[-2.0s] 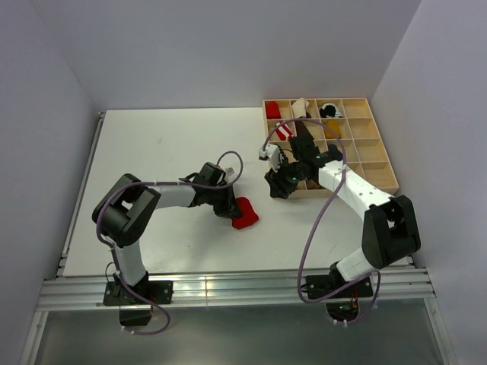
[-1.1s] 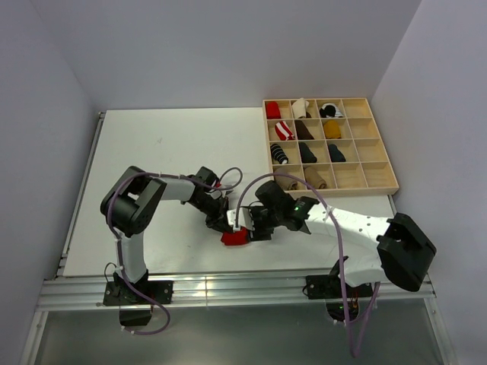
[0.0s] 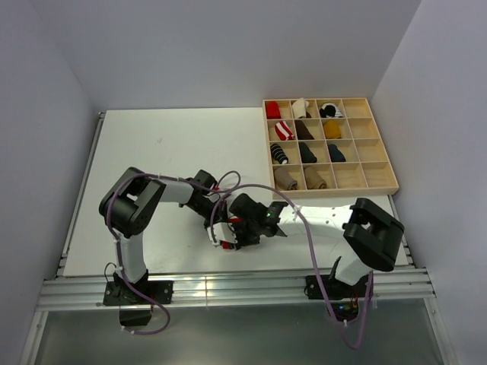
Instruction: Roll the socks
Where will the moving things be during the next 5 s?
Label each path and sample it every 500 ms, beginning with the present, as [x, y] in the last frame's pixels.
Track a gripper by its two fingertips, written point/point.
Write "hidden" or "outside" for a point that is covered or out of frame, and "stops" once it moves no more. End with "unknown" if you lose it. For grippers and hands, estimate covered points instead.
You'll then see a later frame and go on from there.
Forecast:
robot's left gripper: [233, 239]/[233, 239] [229, 232]/[233, 229] [209, 220]/[214, 217] [194, 205]/[200, 202] [219, 222]/[227, 223] [227, 227]/[236, 231] [231, 232]/[238, 236] [239, 234]/[239, 234] [241, 232]/[241, 232] stops
robot's right gripper: [240, 244]/[238, 240] [242, 239]/[242, 236] [243, 239]/[243, 237] [241, 238]/[241, 237] [242, 239]/[242, 238] [243, 240]/[243, 240] [244, 240]/[244, 239] [246, 239]/[247, 238] [248, 232]/[251, 226] [252, 217]/[255, 211] [264, 201]/[267, 194]

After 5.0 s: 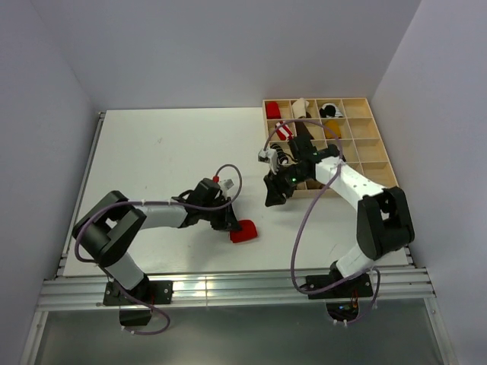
robot's left gripper: [240, 229]/[240, 229] [241, 230]/[241, 230] [242, 232]/[242, 232] [241, 232]/[242, 231] [219, 222]/[225, 220] [205, 210]/[208, 208] [215, 223]/[223, 223] [224, 222]/[233, 222] [231, 221]/[238, 221] [233, 226]/[239, 226] [239, 226]/[239, 226]
robot's right gripper: [265, 205]/[269, 197] [258, 237]/[256, 223] [251, 243]/[248, 229] [248, 238]/[247, 233] [245, 235]/[244, 231] [244, 232]/[244, 229] [244, 229]/[245, 226] [245, 229]/[245, 227] [246, 230]/[247, 228] stops

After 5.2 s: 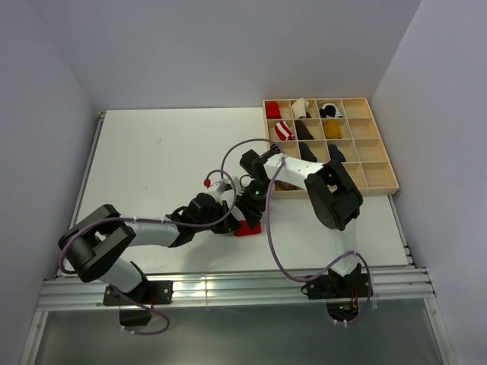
red sock: [247, 228] [250, 227] [253, 227] [253, 228] hidden hidden hidden hidden hidden [287, 191] [352, 165]
robot's left gripper: [240, 226]/[240, 226] [243, 224]/[243, 224] [246, 224]/[246, 224] [248, 225]/[248, 225] [248, 225]/[248, 225] [248, 225]/[248, 225] [246, 224]/[246, 224] [239, 222]/[243, 220] [224, 198]/[228, 195] [213, 187]/[216, 184] [214, 184]/[216, 182]
robot's right gripper: [250, 228]/[253, 222] [256, 212]/[260, 203] [268, 220]/[270, 207] [259, 234]/[258, 218] [256, 237]/[254, 224] [255, 234]/[253, 222] [252, 231]/[251, 222] [250, 229]/[248, 221] [255, 223]/[255, 216] [275, 184]/[278, 178] [344, 160]/[351, 158]

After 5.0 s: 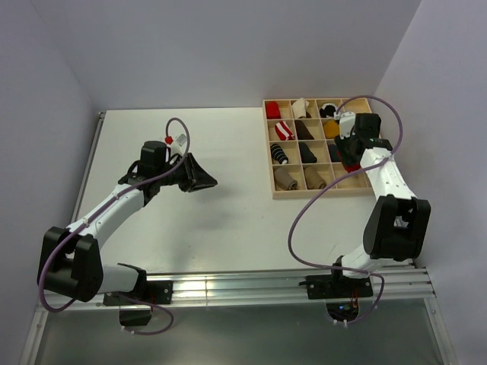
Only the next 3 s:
red sock: [352, 165] [355, 173] [349, 179] [348, 181] [346, 181] stops
robot's right gripper: [344, 160]/[351, 158] [350, 169]/[357, 166] [342, 180]/[349, 178] [340, 179]/[347, 177] stops

